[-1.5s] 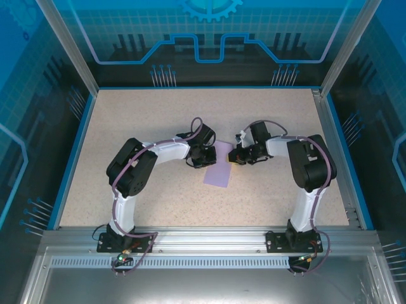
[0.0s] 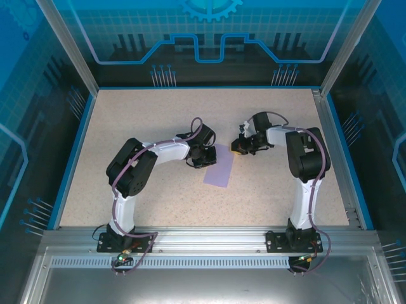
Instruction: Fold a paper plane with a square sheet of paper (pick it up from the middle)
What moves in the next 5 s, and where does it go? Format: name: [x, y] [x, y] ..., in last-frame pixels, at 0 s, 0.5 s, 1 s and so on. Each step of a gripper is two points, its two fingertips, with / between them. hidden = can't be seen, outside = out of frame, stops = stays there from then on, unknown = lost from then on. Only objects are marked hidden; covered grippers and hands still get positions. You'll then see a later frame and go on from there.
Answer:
robot's left gripper: [212, 164]/[212, 164] [213, 164]/[213, 164] [213, 164]/[213, 164] [214, 164]/[214, 164] [215, 165]/[215, 165] [213, 168]/[216, 168] [208, 169]/[214, 166] [209, 169]/[215, 165] [211, 169]/[217, 165] [215, 167]/[220, 164] [218, 166]/[224, 161]
robot's right gripper: [230, 151]/[230, 151] [234, 147]/[234, 147] [235, 148]/[235, 148] [235, 146]/[235, 146] [233, 146]/[234, 147] [240, 148]/[244, 150] [233, 165]/[238, 167] [230, 170]/[234, 172] stops

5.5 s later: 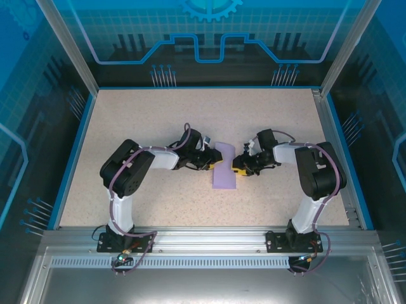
purple sheet of paper: [225, 166] [219, 166] [222, 165] [223, 165] [223, 165] [223, 165] [223, 166] [223, 167] [223, 166] [216, 167] [215, 168]
robot's left gripper: [219, 164]/[223, 161] [213, 163]/[213, 163] [221, 159]/[221, 159] [224, 160]/[224, 160] [224, 160]/[224, 160] [220, 162]/[226, 158] [211, 170]/[221, 165] [218, 177]/[220, 176] [216, 180]/[218, 179] [206, 179]/[209, 178] [205, 179]/[207, 178]
robot's right gripper: [231, 169]/[235, 171] [233, 159]/[239, 162] [225, 169]/[234, 167] [215, 186]/[227, 177] [216, 183]/[225, 176] [223, 177]/[223, 177] [228, 173]/[228, 173] [230, 176]/[230, 176] [229, 176]/[229, 176] [219, 173]/[219, 173] [220, 176]/[220, 176]

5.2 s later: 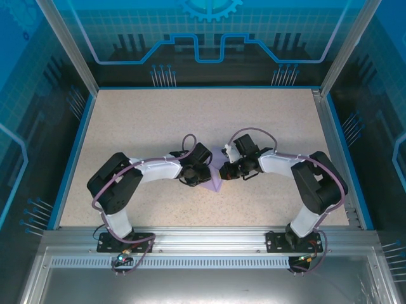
robot's left gripper: [203, 180]/[206, 179] [203, 180]/[205, 179] [203, 180]/[205, 179] [203, 180]/[205, 179] [203, 180]/[205, 180] [203, 180]/[205, 179] [203, 180]/[205, 179] [203, 180]/[206, 179] [208, 170]/[209, 169] [216, 167]/[217, 167] [214, 172]/[215, 172]

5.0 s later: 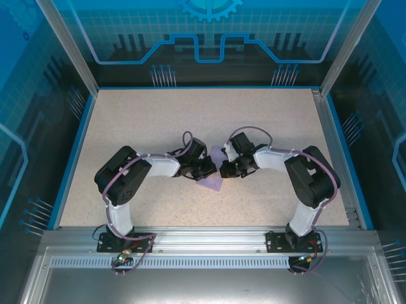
robot's left gripper: [214, 172]/[215, 172] [215, 172]/[215, 172] [215, 172]/[215, 172] [215, 172]/[215, 172] [215, 172]/[215, 172] [215, 172]/[215, 172] [215, 172]/[215, 172] [215, 173]/[216, 173] [215, 173]/[216, 172] [214, 172]/[215, 172] [207, 165]/[208, 164]
robot's right gripper: [222, 175]/[223, 175] [220, 168]/[223, 168] [215, 182]/[215, 182] [215, 187]/[215, 187] [216, 187]/[216, 187] [217, 190]/[217, 190] [219, 190]/[219, 190] [218, 187]/[218, 187] [216, 183]/[216, 183] stops

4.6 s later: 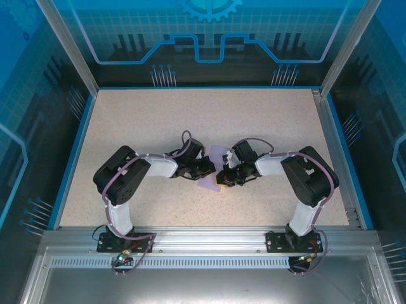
purple sheet of paper: [215, 168] [215, 168] [215, 168] [215, 168] [217, 171] [220, 176] stops
robot's left gripper: [213, 171]/[214, 171] [204, 162]/[205, 161] [211, 158]/[212, 158] [212, 171]/[212, 171] [212, 170]/[212, 170] [212, 171]/[212, 171] [213, 167]/[214, 167] [218, 180]/[218, 180] stops
robot's right gripper: [216, 184]/[216, 184] [216, 184]/[216, 184] [216, 184]/[216, 184] [215, 180]/[215, 180] [213, 180]/[213, 180] [219, 190]/[220, 190] [220, 188]/[220, 188] [222, 192]/[223, 192] [225, 198]/[226, 198] [231, 189]/[236, 191] [229, 184]/[233, 186]

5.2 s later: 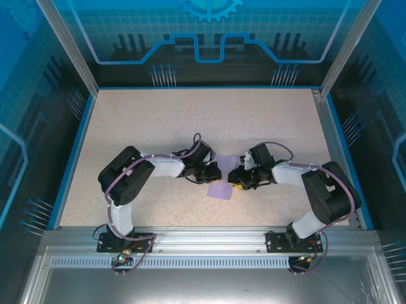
purple sheet of paper: [223, 177] [230, 164] [237, 150] [233, 150] [222, 158] [211, 167] [207, 168] [203, 169] stops
robot's left gripper: [220, 179]/[220, 179] [218, 170]/[219, 169] [185, 153]/[189, 151] [161, 153]/[165, 149] [151, 167]/[156, 162] [174, 169]/[180, 165] [181, 167]/[186, 162] [191, 153]/[194, 150] [192, 156]/[195, 153] stops
robot's right gripper: [227, 182]/[232, 184] [227, 181]/[228, 182] [237, 147]/[237, 147] [231, 157]/[231, 156] [195, 175]/[205, 173] [208, 172]/[209, 173] [199, 178]/[201, 179] [207, 169]/[212, 172] [214, 178]/[220, 181] [210, 180]/[215, 183] [213, 183]/[221, 187]

